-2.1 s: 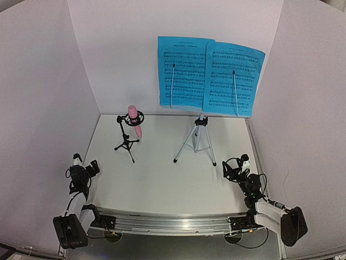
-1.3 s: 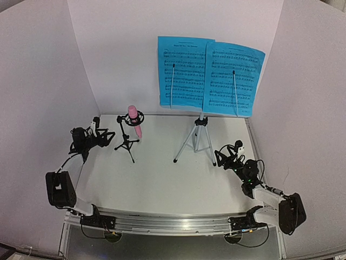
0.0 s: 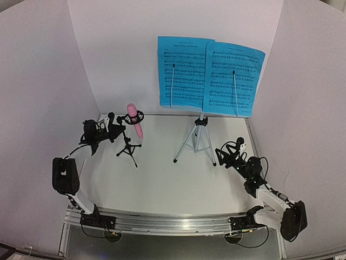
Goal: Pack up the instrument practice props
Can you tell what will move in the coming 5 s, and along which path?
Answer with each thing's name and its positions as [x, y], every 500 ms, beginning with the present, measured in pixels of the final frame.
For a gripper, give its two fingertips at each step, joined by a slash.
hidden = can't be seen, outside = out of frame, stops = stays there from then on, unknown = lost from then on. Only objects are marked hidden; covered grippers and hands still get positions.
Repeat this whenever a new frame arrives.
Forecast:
pink toy microphone: [135, 120] [142, 136] [144, 138] [145, 139] [146, 138] [146, 137] stops
black tripod microphone stand: [129, 134] [134, 148] [136, 151] [137, 153] [138, 152] [139, 151] stops
left gripper: [125, 126]/[125, 128] [129, 141]/[130, 144] [131, 145]/[132, 147] [132, 147]/[133, 149] [133, 147]/[134, 149] [134, 146]/[135, 148] [135, 145]/[136, 147] [135, 146]/[136, 148] stops
right gripper: [215, 150]/[217, 148] [196, 158]/[198, 156] [153, 174]/[155, 172] [137, 161]/[139, 159] [134, 158]/[136, 156] [135, 156]/[137, 154] [136, 156]/[137, 154] [136, 157]/[138, 155] [137, 159]/[139, 156] stops

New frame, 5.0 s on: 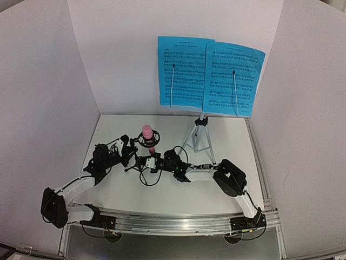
pink toy microphone: [149, 138] [149, 138] [149, 138] [147, 135] [146, 134] [146, 136] [146, 142] [147, 145] [148, 148] [149, 152] [149, 152]
black tripod microphone stand: [141, 152] [141, 152] [141, 152] [139, 150] [138, 150] [139, 151] [139, 156] [140, 157] [140, 159] stops
left gripper: [137, 147]/[137, 149] [136, 147]/[137, 149] [136, 147]/[137, 149] [134, 145]/[135, 147] [134, 145]/[135, 147] [134, 146]/[135, 148] [135, 152]/[136, 155] [132, 151]/[138, 159] [130, 151]/[137, 161] [133, 150]/[137, 160] [135, 151]/[137, 158]
right gripper: [136, 161]/[138, 157] [135, 164]/[138, 157] [137, 173]/[140, 166] [136, 165]/[138, 162] [138, 152]/[140, 150] [138, 153]/[140, 152] [141, 159]/[142, 157] [142, 159]/[144, 158] [145, 165]/[147, 163] [150, 170]/[152, 168] [154, 164]/[156, 162]

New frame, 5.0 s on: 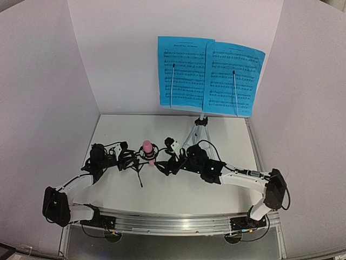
pink toy microphone: [149, 152] [149, 153] [149, 152] [149, 148] [150, 138] [155, 134] [153, 168] [147, 178] [145, 179] [145, 177] [145, 176]
black tripod microphone stand: [141, 161] [141, 161] [141, 161] [141, 161] [141, 160] [139, 156] [132, 147] [125, 142] stops
left gripper: [135, 151]/[137, 158] [136, 151]/[137, 158] [136, 151]/[137, 158] [136, 151]/[137, 158] [135, 151]/[137, 157] [134, 147]/[135, 154] [127, 140]/[129, 146] [120, 135]/[122, 140] [119, 133]/[121, 139] stops
right gripper: [154, 164]/[156, 162] [142, 154]/[146, 150] [142, 151]/[146, 148] [141, 145]/[145, 141] [144, 132]/[149, 129] [153, 126]/[160, 121] [149, 154]/[154, 148] [145, 162]/[152, 160] [142, 163]/[150, 161] stops

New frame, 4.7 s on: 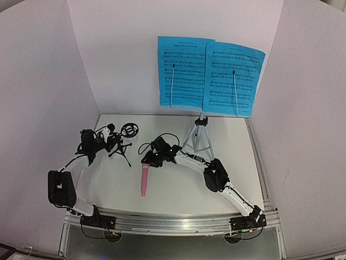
left gripper: [119, 133]/[121, 139] [116, 134]/[121, 141] [115, 132]/[120, 140] [111, 130]/[118, 139] [111, 130]/[118, 139] [122, 133]/[127, 143] [155, 133]/[159, 144] [186, 126]/[190, 137] [193, 120]/[198, 130] [192, 121]/[197, 131] [184, 121]/[189, 132]
right gripper: [141, 162]/[149, 160] [141, 160]/[149, 159] [140, 159]/[148, 157] [139, 154]/[146, 156] [140, 157]/[147, 161] [157, 166]/[162, 167] [193, 161]/[197, 158] [218, 143]/[221, 141] [236, 126]/[238, 124] [258, 100]/[260, 98] [263, 82]/[265, 80]

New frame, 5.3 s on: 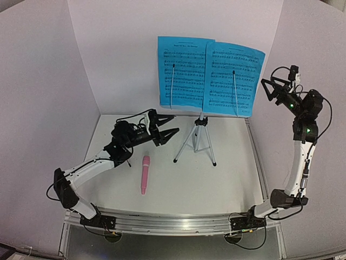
left gripper: [175, 116]/[179, 129] [174, 104]/[179, 116] [177, 96]/[184, 107] [175, 87]/[183, 97] [158, 78]/[168, 86] [146, 75]/[155, 83] [152, 86]/[157, 92] [155, 89]/[159, 94] [157, 89]/[161, 94] [158, 89]/[160, 94] [161, 91]/[162, 93]
right gripper: [261, 81]/[263, 79] [257, 84]/[260, 82] [253, 87]/[256, 85] [240, 90]/[242, 88] [202, 94]/[204, 92] [172, 96]/[175, 94] [166, 91]/[169, 89] [166, 89]/[169, 87] stops

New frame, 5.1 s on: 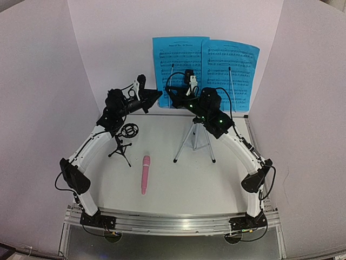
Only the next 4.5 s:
blue music sheet with title: [181, 71] [182, 68] [172, 66] [150, 69] [127, 99] [101, 126] [79, 140] [81, 141] [93, 152] [99, 154]
left gripper: [162, 92]/[162, 93] [160, 88]/[160, 89] [150, 86]/[150, 87] [126, 85]/[126, 87] [98, 102]/[98, 104] [78, 125]/[78, 127] [72, 141]/[72, 143] [78, 146]/[79, 148] [90, 151]/[90, 152] [93, 154]/[93, 156]

